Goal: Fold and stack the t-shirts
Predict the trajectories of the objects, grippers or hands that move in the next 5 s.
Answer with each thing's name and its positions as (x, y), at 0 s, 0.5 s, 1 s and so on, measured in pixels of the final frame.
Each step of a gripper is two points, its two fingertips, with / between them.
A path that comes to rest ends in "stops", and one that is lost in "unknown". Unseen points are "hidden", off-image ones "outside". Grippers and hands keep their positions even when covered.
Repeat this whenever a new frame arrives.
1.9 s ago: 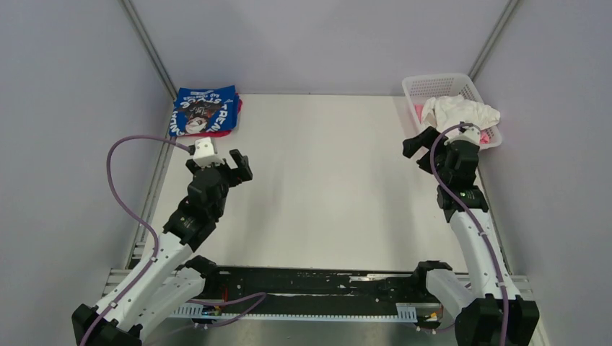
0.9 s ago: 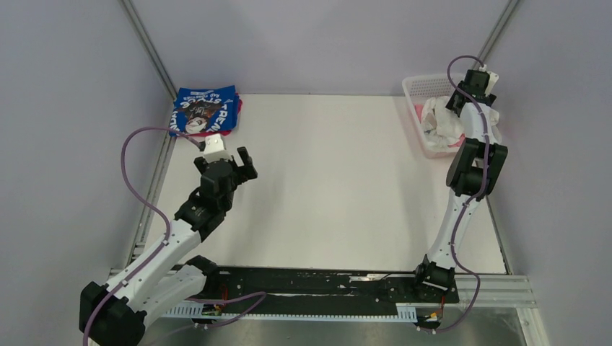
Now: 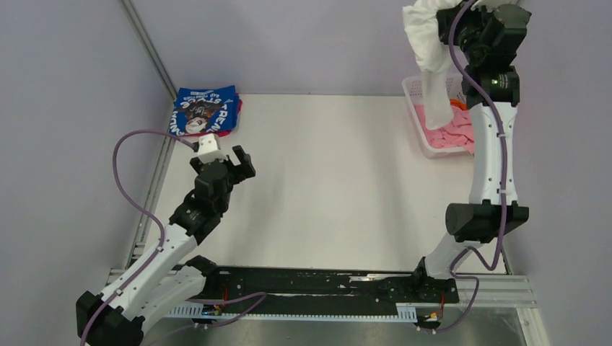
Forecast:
white t-shirt with brush-stroke print: (436, 53) (338, 105) (316, 170) (318, 185) (318, 185) (318, 185) (316, 183) (314, 181) (316, 163) (316, 169) (316, 175)
robot's left gripper: (221, 162)/(248, 155) (213, 168)/(240, 158) (221, 180)/(247, 169) (235, 186)/(257, 175) (247, 174)/(265, 165) (265, 168)/(265, 168) (265, 171)/(265, 171) (260, 150)/(260, 150) (236, 120)/(236, 120) (138, 123)/(138, 123) (137, 144)/(137, 144)
robot's right gripper: (443, 13)/(445, 14) (348, 38)/(349, 38) (384, 160)/(409, 174) (385, 162)/(411, 175) (388, 169)/(412, 182) (383, 155)/(404, 166) (385, 157)/(391, 159) (390, 140)/(391, 140) (415, 105)/(416, 105) (500, 104)/(502, 104) (496, 127)/(497, 127)

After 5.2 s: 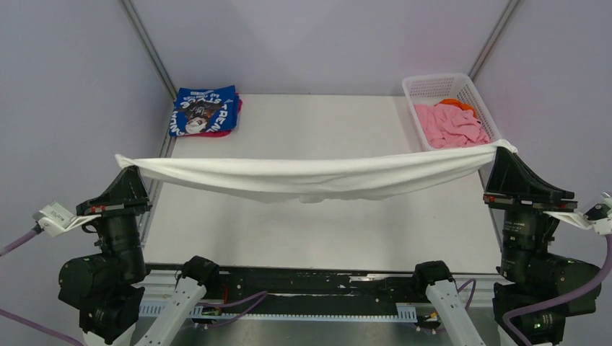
white t-shirt with brush-stroke print: (316, 177) (325, 196) (326, 203) stops
robot's left gripper: (133, 158)/(133, 158) (174, 145)/(174, 145) (222, 167)/(222, 167) (200, 170)/(221, 153) (197, 183)/(219, 164) (200, 184)/(222, 166) (205, 183)/(227, 166) (211, 176)/(232, 160) (235, 161)/(252, 151) (240, 167)/(257, 162) (245, 170)/(245, 170)
robot's right gripper: (502, 144)/(503, 144) (474, 128)/(475, 129) (396, 144)/(422, 155) (372, 148)/(400, 155) (327, 241)/(350, 234) (341, 257)/(346, 255) (375, 203)/(376, 203) (408, 188)/(409, 188) (402, 185)/(403, 185) stops

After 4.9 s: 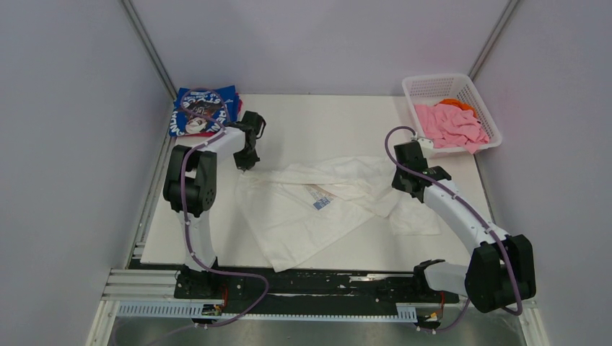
white t-shirt with brush-stroke print: (324, 204) (326, 194) (335, 154) (340, 178) (333, 191) (321, 202) (322, 202) (322, 202) (323, 199) (324, 194) (324, 194)
robot's left gripper: (246, 170)/(246, 170) (242, 132)/(242, 132) (202, 95)/(202, 95) (149, 93)/(149, 93) (209, 86)/(209, 86) (229, 131)/(251, 126) (240, 139)/(264, 132) (246, 172)/(269, 165) (239, 174)/(262, 166) (239, 172)/(262, 165) (238, 169)/(261, 161)
robot's right gripper: (402, 183)/(403, 183) (416, 144)/(417, 144) (487, 94)/(488, 94) (572, 101)/(574, 101) (457, 48)/(458, 48) (384, 106)/(407, 107) (371, 104)/(397, 112) (359, 128)/(380, 140) (355, 116)/(374, 129) (332, 90)/(348, 102) (336, 96)/(356, 105)

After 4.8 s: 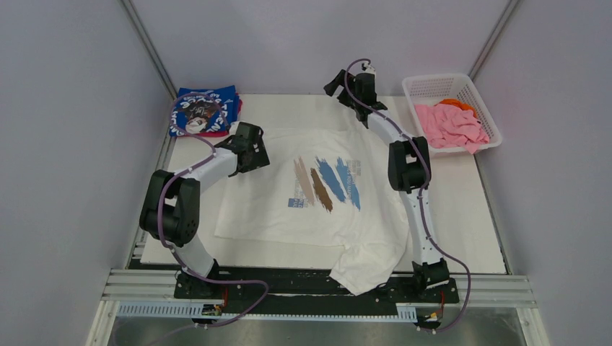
white t-shirt with brush-stroke print: (324, 194) (324, 194) (324, 194) (326, 182) stops
robot's left gripper: (238, 171)/(261, 163) (242, 160)/(265, 152) (240, 170)/(262, 161) (236, 165)/(256, 154) (233, 160)/(254, 148) (213, 208)/(234, 191) (217, 233)/(230, 218) (226, 218)/(226, 218) (225, 216)/(225, 216) (223, 218)/(223, 218) (221, 221)/(221, 221)
robot's right gripper: (328, 87)/(346, 97) (357, 124)/(381, 133) (367, 151)/(391, 159) (369, 132)/(392, 141) (368, 129)/(392, 137) (381, 162)/(406, 175) (379, 169)/(403, 183) (380, 171)/(404, 184) (362, 206)/(386, 213) (356, 263)/(368, 263) (367, 270)/(367, 270)

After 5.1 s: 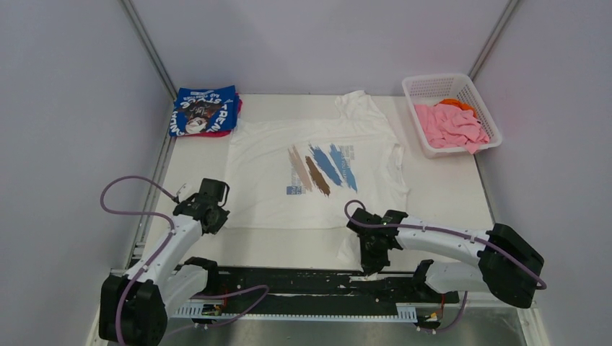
white t-shirt with brush-stroke print: (323, 179) (321, 177) (320, 175) (320, 165) (320, 160) (320, 160) (320, 160) (320, 158) (319, 158) (319, 158) (319, 170)
robot's left gripper: (219, 222)/(219, 222) (220, 225)/(220, 225) (224, 201)/(224, 201) (223, 187)/(223, 187) (221, 184)/(221, 184) (211, 186)/(225, 167) (230, 175)/(249, 159) (234, 190)/(255, 177) (233, 190)/(254, 176) (241, 186)/(262, 173) (240, 198)/(262, 185)
robot's right gripper: (365, 274)/(366, 274) (362, 253)/(363, 253) (366, 210)/(367, 210) (373, 176)/(373, 176) (372, 154)/(373, 154) (358, 139)/(374, 138) (347, 154)/(372, 158) (343, 143)/(365, 149) (358, 126)/(381, 133) (354, 176)/(377, 186) (368, 185)/(388, 201)

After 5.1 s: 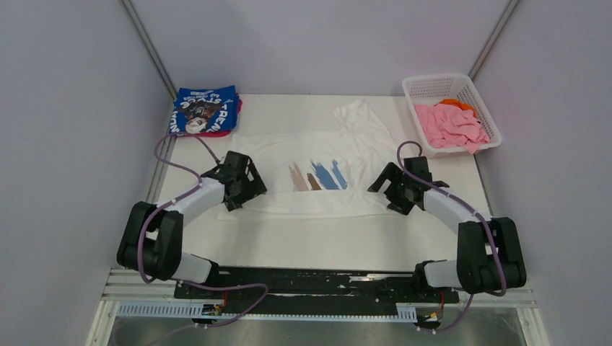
white t-shirt with brush-stroke print: (319, 172) (325, 193) (327, 195) (327, 195) (327, 195) (327, 195) (327, 194) (327, 194) (327, 194) (326, 197) (325, 201)
robot's left gripper: (242, 205)/(264, 193) (246, 226)/(269, 214) (238, 188)/(262, 176) (230, 159)/(248, 148) (241, 153)/(244, 151) (238, 153)/(238, 153) (234, 149)/(234, 149) (234, 150)/(234, 150) (233, 151)/(233, 151) (233, 151)/(233, 151) (232, 158)/(232, 158)
robot's right gripper: (370, 190)/(390, 207) (376, 214)/(397, 233) (384, 184)/(405, 200) (384, 177)/(406, 191) (386, 180)/(409, 194) (387, 180)/(411, 193) (375, 131)/(397, 140) (347, 114)/(366, 117) (350, 122)/(368, 124) (361, 128)/(363, 128) (370, 129)/(371, 129)

